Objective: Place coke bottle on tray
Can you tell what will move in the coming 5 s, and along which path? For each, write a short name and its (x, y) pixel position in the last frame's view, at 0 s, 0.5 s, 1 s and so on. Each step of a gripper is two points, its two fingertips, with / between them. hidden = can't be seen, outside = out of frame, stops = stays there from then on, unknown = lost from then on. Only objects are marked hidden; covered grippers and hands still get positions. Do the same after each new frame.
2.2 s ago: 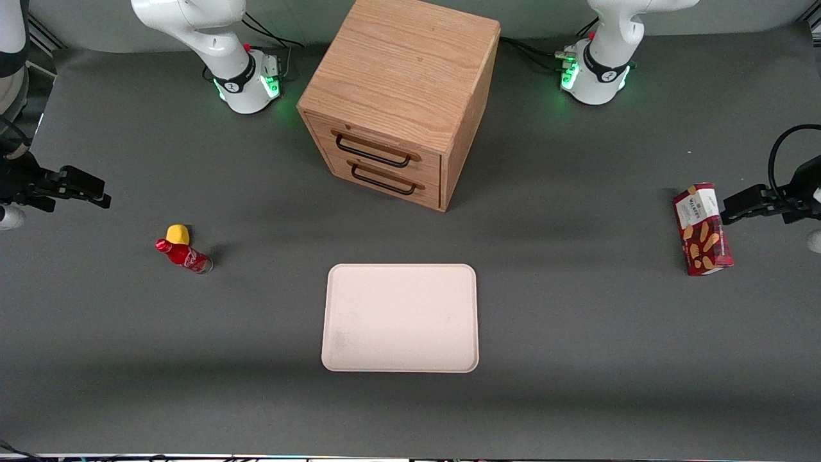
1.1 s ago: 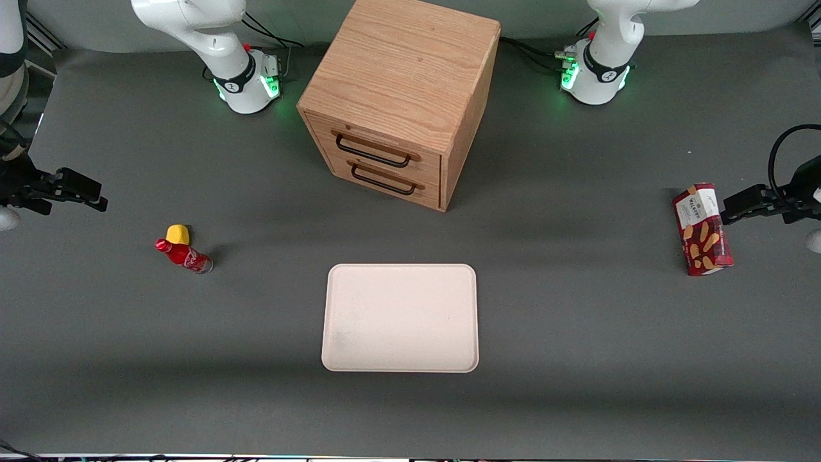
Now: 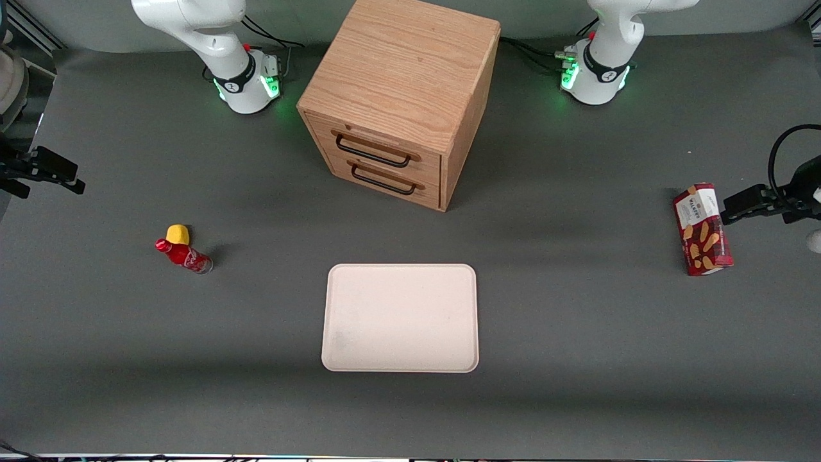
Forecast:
red coke bottle: (186, 257) (186, 257) (186, 257) (186, 257) (186, 257) (186, 257) (186, 257) (187, 256) (174, 250) (140, 235) (106, 214)
gripper: (31, 195)/(81, 191) (45, 207)/(94, 202) (69, 223)/(115, 218) (108, 243)/(149, 239) (136, 248)/(173, 245) (144, 250)/(180, 247) (148, 253)/(184, 250) (162, 254)/(175, 253) (155, 248)/(167, 247) (111, 238)/(125, 236) (46, 195)/(64, 192)

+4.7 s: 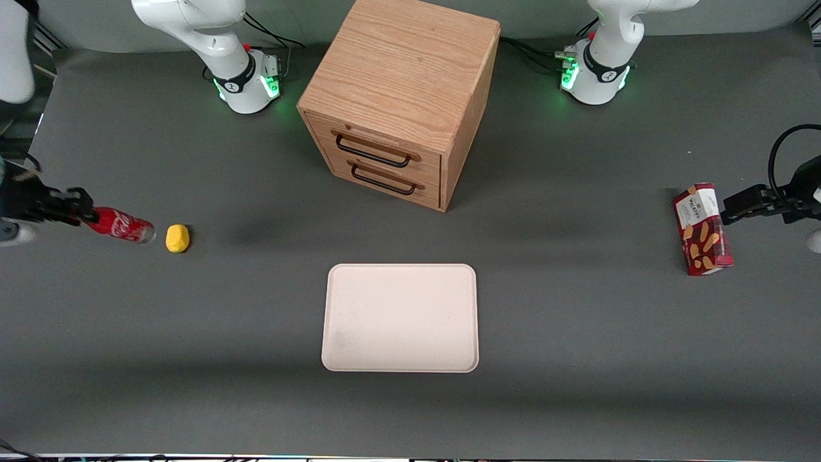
red coke bottle: (119, 225) (97, 206) (104, 205) (179, 223) (252, 235) (297, 249) (329, 265) (336, 286) (343, 306) (347, 313) (348, 313)
gripper: (84, 223)/(100, 221) (35, 186)/(53, 183) (60, 199)/(79, 195) (138, 219)/(157, 217) (238, 226)/(256, 227) (297, 231)/(313, 232) (316, 266)/(332, 267) (325, 303)/(339, 306) (330, 309)/(343, 312) (331, 311)/(345, 313) (324, 311)/(352, 315)

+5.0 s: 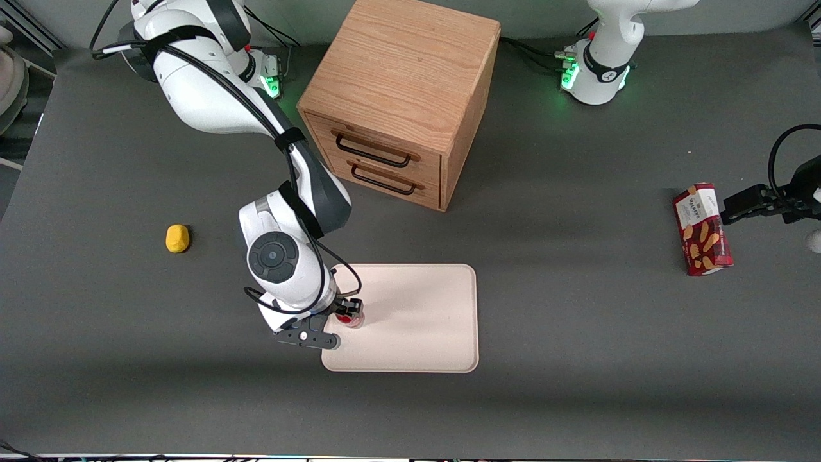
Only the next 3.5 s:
gripper: (324, 311)/(352, 315) (310, 299)/(351, 305) (271, 242)/(318, 249) (210, 189)/(261, 197) (107, 166)/(161, 167) (68, 173)/(119, 170) (53, 177)/(104, 175) (46, 181)/(97, 180)

